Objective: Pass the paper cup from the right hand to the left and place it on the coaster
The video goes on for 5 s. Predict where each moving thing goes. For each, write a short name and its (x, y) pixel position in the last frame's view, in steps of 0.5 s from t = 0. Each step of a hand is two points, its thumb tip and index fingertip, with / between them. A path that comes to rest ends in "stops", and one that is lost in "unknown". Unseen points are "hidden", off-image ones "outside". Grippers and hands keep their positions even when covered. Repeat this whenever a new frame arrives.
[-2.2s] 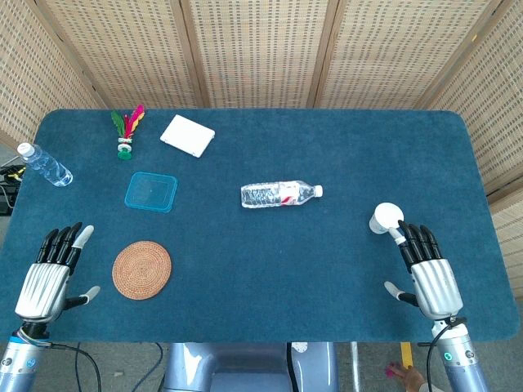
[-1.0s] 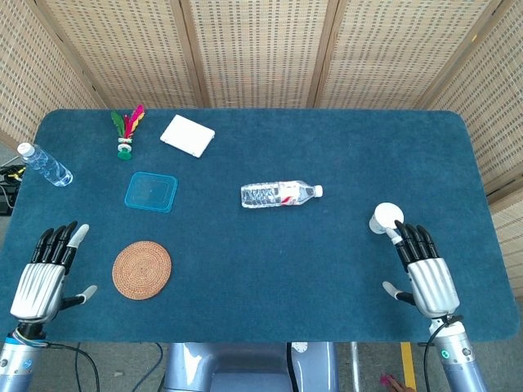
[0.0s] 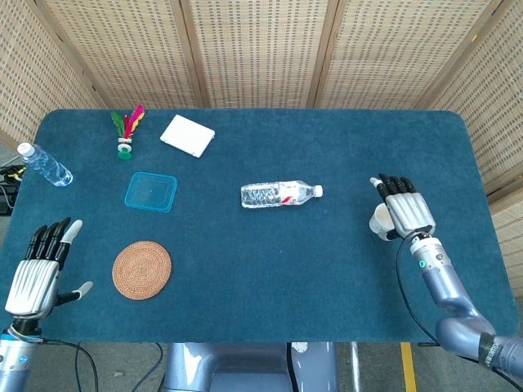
white paper cup: (386, 218) (386, 218) (386, 218) (385, 219) (380, 221) (339, 222) (287, 228) (248, 239) (238, 243) stops
right robot hand: (380, 234)/(371, 179) (385, 234)/(379, 180) (385, 234)/(378, 188) (386, 234)/(382, 199) (381, 234)/(379, 200) (342, 235)/(336, 202) (292, 241)/(280, 209) (254, 252)/(239, 220) (247, 257)/(229, 221) (264, 256)/(244, 212) (315, 256)/(303, 207)

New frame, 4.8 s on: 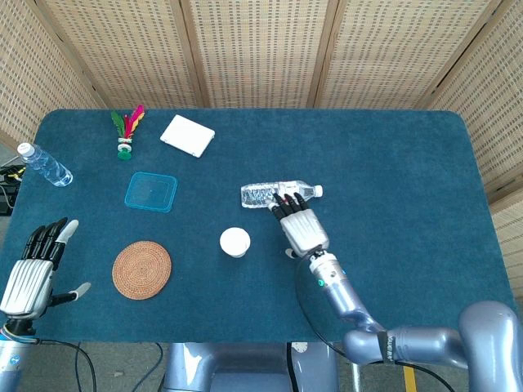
white paper cup: (235, 243) (235, 243) (235, 243) (235, 243) (235, 243) (235, 243) (235, 243) (235, 243) (230, 243) (187, 242) (149, 259)
left robot hand: (89, 284)/(77, 220) (94, 287)/(85, 224) (106, 290)/(102, 228) (135, 267)/(148, 205) (172, 259)/(198, 205) (197, 258)/(228, 210) (219, 260)/(251, 216) (223, 259)/(244, 226) (218, 254)/(235, 224) (174, 255)/(191, 223) (135, 272)/(151, 240)
right robot hand: (287, 252)/(270, 205) (358, 263)/(352, 209) (390, 279)/(393, 225) (391, 278)/(397, 224) (396, 276)/(405, 221) (399, 275)/(410, 219) (403, 273)/(417, 217) (404, 272)/(419, 216) (404, 272)/(419, 216) (399, 275)/(411, 219) (396, 276)/(407, 220)

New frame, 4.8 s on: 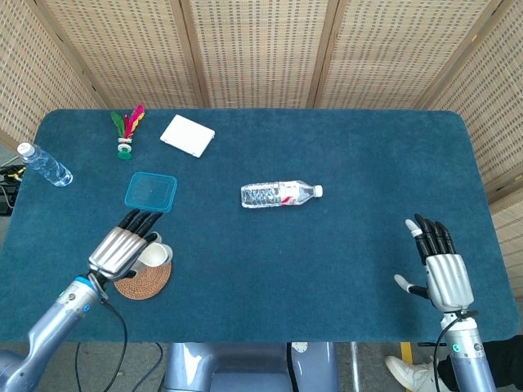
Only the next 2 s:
white paper cup: (155, 255) (139, 265) (134, 263) stops
left robot hand: (141, 268)/(159, 236) (126, 278)/(141, 247) (121, 281)/(141, 241) (115, 281)/(135, 230) (106, 275)/(112, 217)

